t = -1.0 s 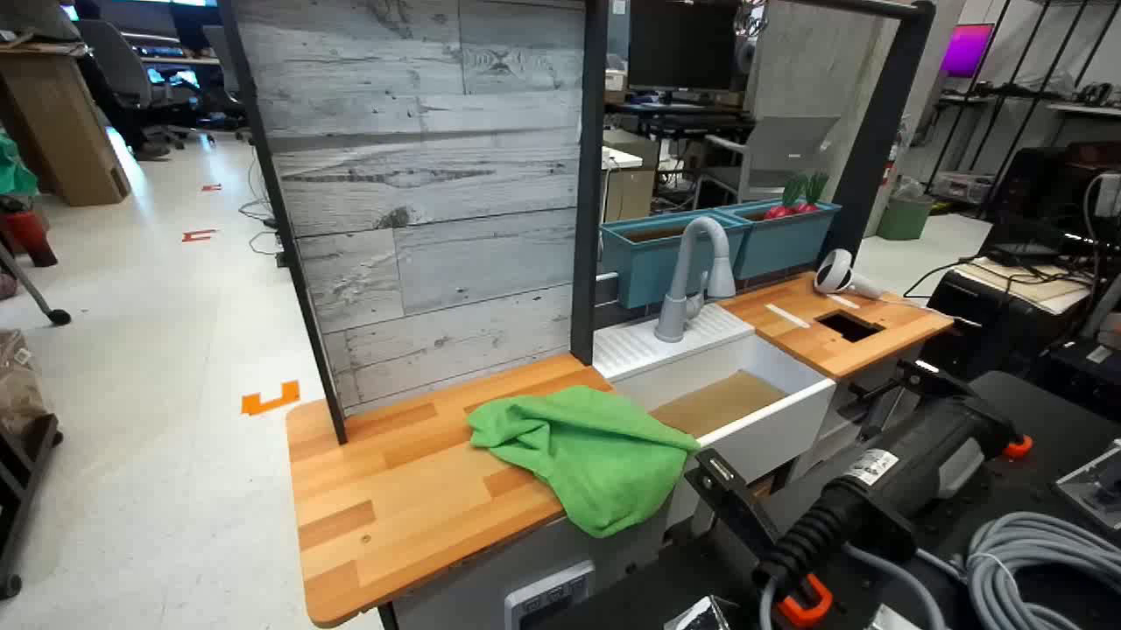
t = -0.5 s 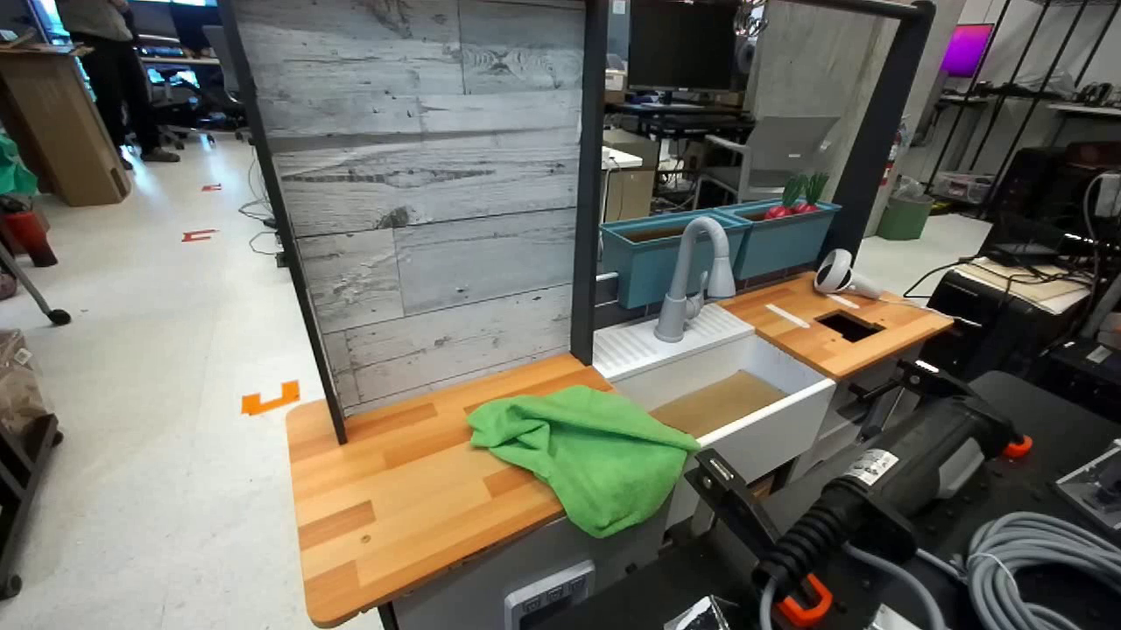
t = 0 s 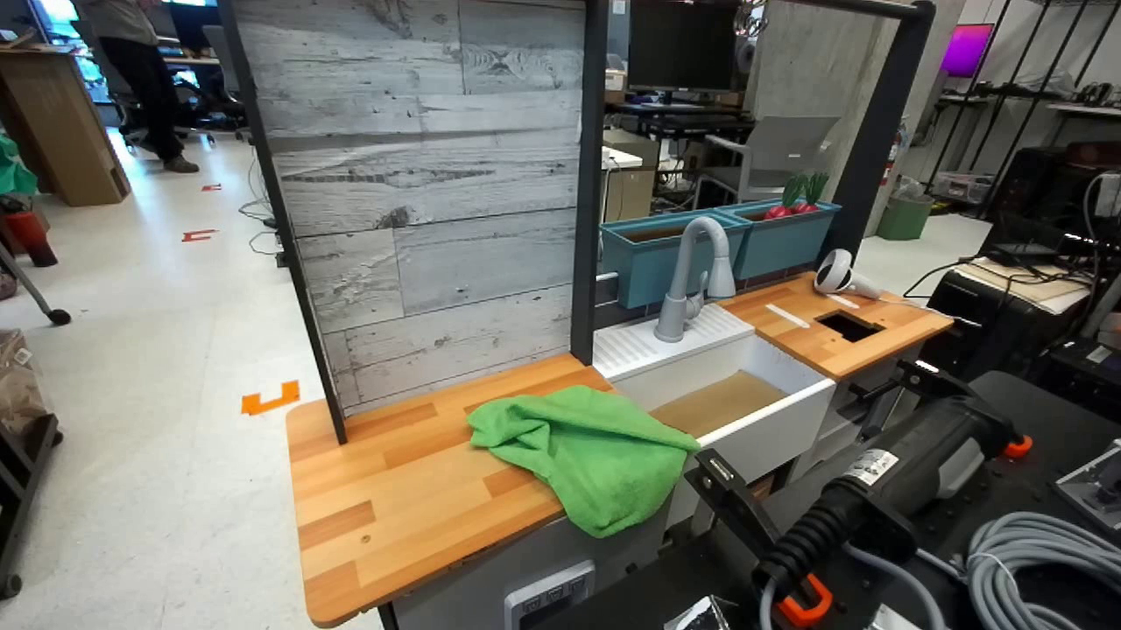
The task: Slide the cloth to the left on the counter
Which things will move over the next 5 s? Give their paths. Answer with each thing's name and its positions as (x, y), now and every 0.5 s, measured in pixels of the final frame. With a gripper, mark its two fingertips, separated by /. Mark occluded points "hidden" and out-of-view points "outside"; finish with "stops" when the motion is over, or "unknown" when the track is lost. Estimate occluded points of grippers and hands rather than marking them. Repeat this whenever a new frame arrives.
gripper: outside outside outside outside outside outside (807, 57)/(692, 44) (775, 188)/(680, 183) (773, 213)/(680, 214) (720, 304)/(641, 315) (673, 372)/(605, 390)

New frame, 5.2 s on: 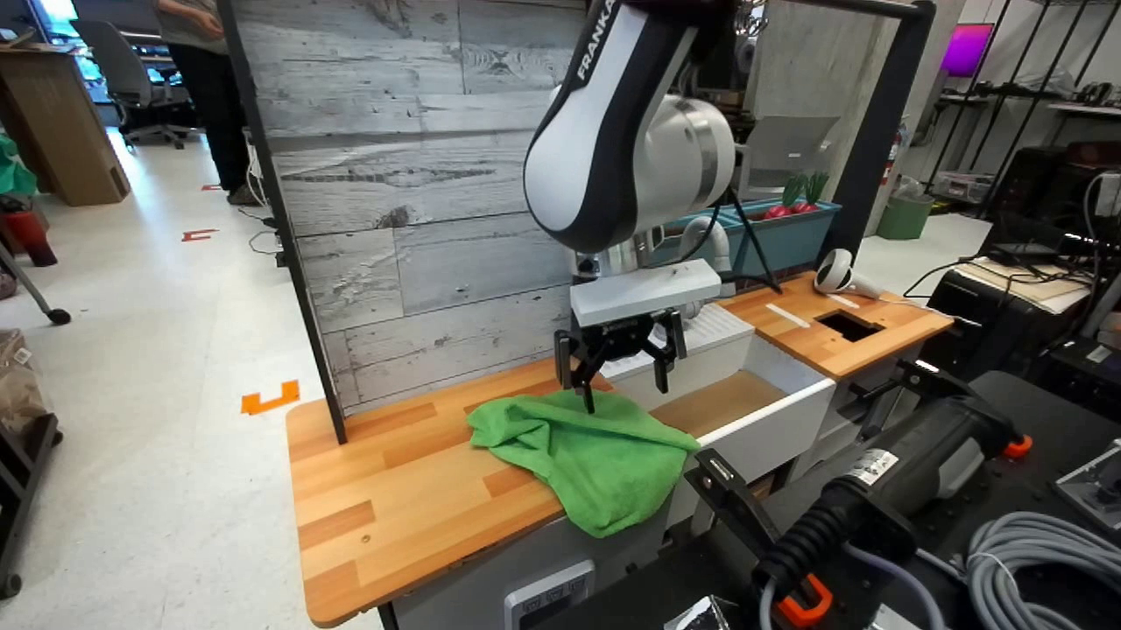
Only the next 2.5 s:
green cloth: (587, 455) (570, 459) (540, 466) (479, 482) (445, 496) (424, 504)
gripper: (661, 390)/(595, 409) (631, 419)/(570, 442) (585, 435)/(524, 464) (531, 445)/(466, 480) (503, 456)/(435, 494) (487, 447)/(415, 483)

